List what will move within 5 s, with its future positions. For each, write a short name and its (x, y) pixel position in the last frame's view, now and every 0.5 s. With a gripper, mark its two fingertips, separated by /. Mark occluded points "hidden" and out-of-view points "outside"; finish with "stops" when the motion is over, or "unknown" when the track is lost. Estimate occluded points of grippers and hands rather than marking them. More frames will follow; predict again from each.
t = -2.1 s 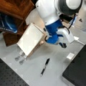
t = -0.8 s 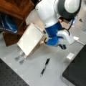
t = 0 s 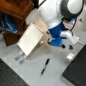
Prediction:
gripper: (66, 48)/(70, 49) (65, 49)/(75, 51) (65, 53)/(74, 54) (65, 55)/(74, 55) (65, 58)/(74, 58) (66, 58)/(74, 58) (66, 58)/(75, 57) (68, 57)/(73, 57) (70, 56)/(71, 56) (70, 56)/(71, 56) (73, 56)/(74, 56)

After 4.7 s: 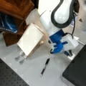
black box lid with white tab: (79, 70) (79, 69) (80, 68) (81, 68) (83, 68) (85, 71) hidden hidden hidden hidden hidden
gripper: (70, 56)/(71, 56) (74, 55)/(74, 55) (75, 53)/(76, 53) (80, 50)/(81, 49) (84, 49)/(85, 48) outside outside outside outside outside outside

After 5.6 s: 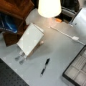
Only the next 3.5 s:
gripper: outside outside outside outside (82, 39)/outside (69, 32)/(83, 36) (63, 29)/(76, 35) (58, 28)/(71, 34)

